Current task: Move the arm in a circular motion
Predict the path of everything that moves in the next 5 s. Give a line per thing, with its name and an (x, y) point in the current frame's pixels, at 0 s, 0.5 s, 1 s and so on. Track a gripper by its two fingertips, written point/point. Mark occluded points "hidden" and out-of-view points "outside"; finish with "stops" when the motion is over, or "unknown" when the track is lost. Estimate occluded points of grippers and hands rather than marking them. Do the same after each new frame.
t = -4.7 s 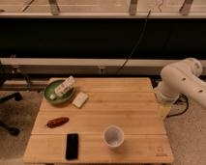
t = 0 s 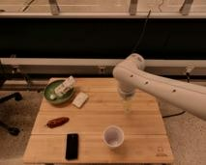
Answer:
robot's right gripper: (126, 112)/(119, 91) (133, 125)/(125, 102) (150, 128)/(143, 104) (159, 119)/(154, 97) (152, 104)/(149, 86) (136, 101)/(131, 84) (117, 107)/(108, 89) (114, 122)/(100, 103) (132, 134)/(116, 112) (159, 138)/(143, 112) (176, 127)/(165, 103)

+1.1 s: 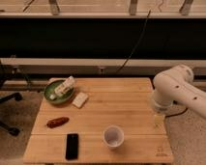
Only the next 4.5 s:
robot's right gripper: (154, 128)/(147, 104) (158, 113)/(154, 93) (150, 103)/(146, 85) (132, 102)/(127, 84) (115, 109)/(105, 91) (116, 125)/(101, 105) (138, 136)/(122, 112) (165, 137)/(150, 111) (175, 122)/(165, 99) (163, 108)/(154, 88)

